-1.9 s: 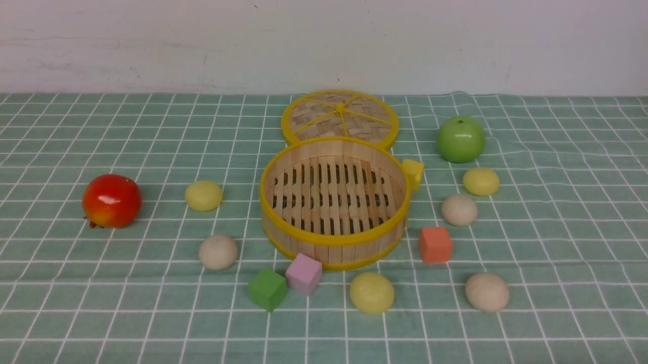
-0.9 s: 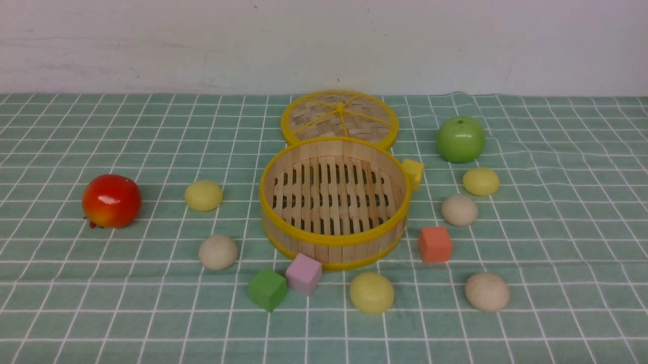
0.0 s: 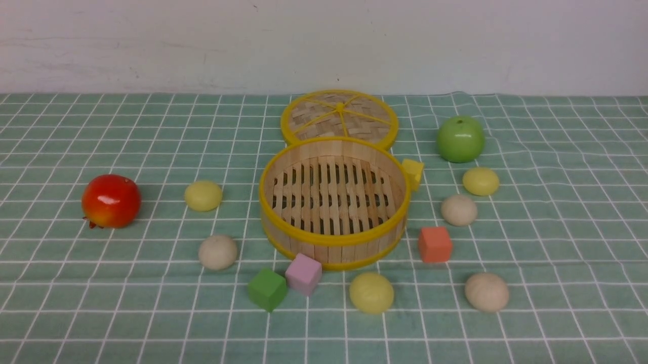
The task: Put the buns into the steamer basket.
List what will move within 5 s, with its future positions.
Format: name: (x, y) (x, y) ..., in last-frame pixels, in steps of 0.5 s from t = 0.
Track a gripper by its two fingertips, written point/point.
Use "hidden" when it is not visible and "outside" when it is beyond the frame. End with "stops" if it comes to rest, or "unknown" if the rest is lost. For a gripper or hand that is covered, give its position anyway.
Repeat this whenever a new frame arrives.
white bun: (218, 252) (218, 252) (218, 252) (218, 252) (218, 252) (218, 252) (217, 252) (243, 198) (284, 198) (296, 205) (300, 210)
robot's left gripper: outside outside (23, 238)/(49, 227) (100, 270)/(124, 262) (198, 232)/(218, 233) (210, 237)/(229, 238) (219, 239)/(220, 239) (234, 185)/(234, 185) (294, 187)/(295, 187) (293, 195)/(298, 194) (280, 194)/(304, 191)

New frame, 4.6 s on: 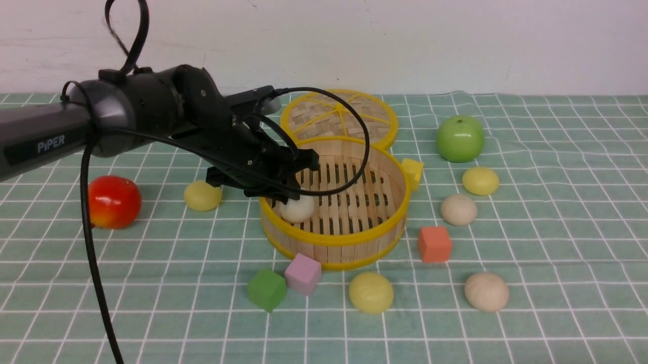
white bun: (296, 205) (301, 211) (305, 215) stops
yellow bun: (204, 195) (204, 195) (204, 195) (204, 195) (204, 190) (214, 179) (260, 151) (299, 136) (302, 172) (302, 181) (303, 183)
robot's left gripper: (292, 195)/(299, 194) (273, 182)/(299, 180) (198, 151)/(225, 148) (194, 172)/(219, 173) (200, 186)/(217, 186) (206, 151)/(206, 151) (284, 127)/(284, 127) (301, 114)/(302, 114) (307, 161)/(308, 161) (287, 141)/(321, 141) (218, 72)/(249, 74)

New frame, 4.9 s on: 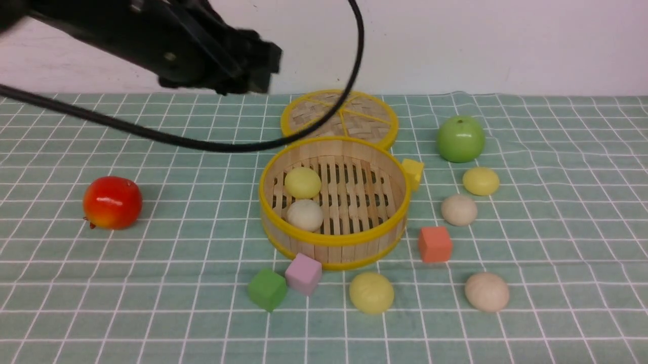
robot's left gripper: (226, 79)/(262, 82) (81, 126)/(81, 126) outside outside outside outside outside outside stops

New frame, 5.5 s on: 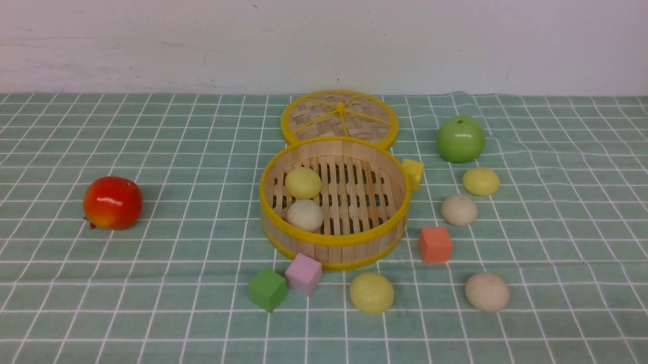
white bun: (487, 292) (487, 292) (487, 292) (487, 292) (487, 292) (487, 292) (487, 292) (487, 292) (487, 293) (477, 277) (423, 208)
robot's right gripper: outside outside (612, 315)/(636, 316) (536, 292)/(557, 290) (492, 271)/(513, 266) (489, 275)/(509, 270) (493, 278)/(514, 273) (483, 275)/(504, 271) (479, 272)/(499, 267) (482, 281)/(486, 280) (423, 174)/(425, 174)

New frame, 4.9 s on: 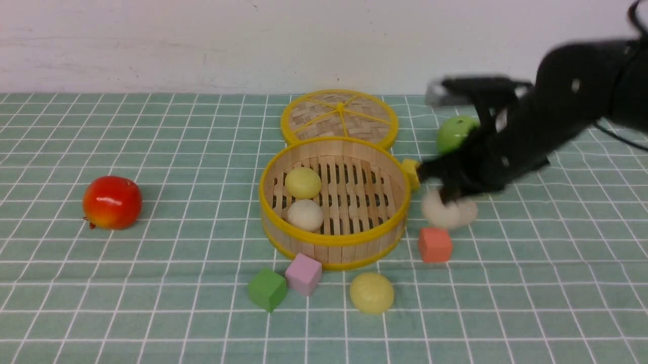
white bun: (442, 208) (346, 209) stops
yellow bun: (372, 293) (372, 293) (372, 293) (372, 293) (372, 293) (388, 256) (409, 208) (387, 184) (382, 203) stops
robot's right gripper: (450, 205)/(451, 205) (348, 193)/(350, 193) (339, 185)/(371, 182) (373, 272)/(400, 261) (367, 280)/(381, 275) (371, 288)/(375, 287) (410, 208)/(411, 208) (388, 180)/(388, 180) (383, 194)/(386, 193) (371, 200)/(392, 197) (396, 155)/(430, 149)

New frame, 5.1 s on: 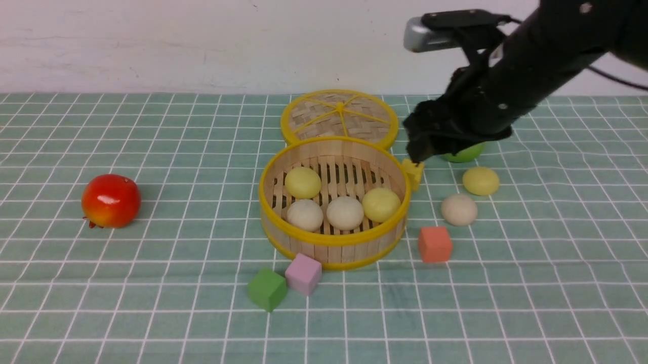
white bun: (459, 210) (459, 210) (459, 210) (459, 210) (459, 210) (459, 210) (448, 170) (419, 152) (380, 157) (371, 167) (371, 174)
robot's right gripper: (409, 153)/(444, 145) (492, 183)/(527, 180) (490, 176)/(524, 173) (469, 181)/(499, 180) (457, 190)/(478, 190) (459, 200)/(467, 200) (465, 173)/(466, 173) (411, 134)/(413, 134) (374, 143)/(375, 143) (372, 164)/(380, 163) (412, 124)/(438, 124)

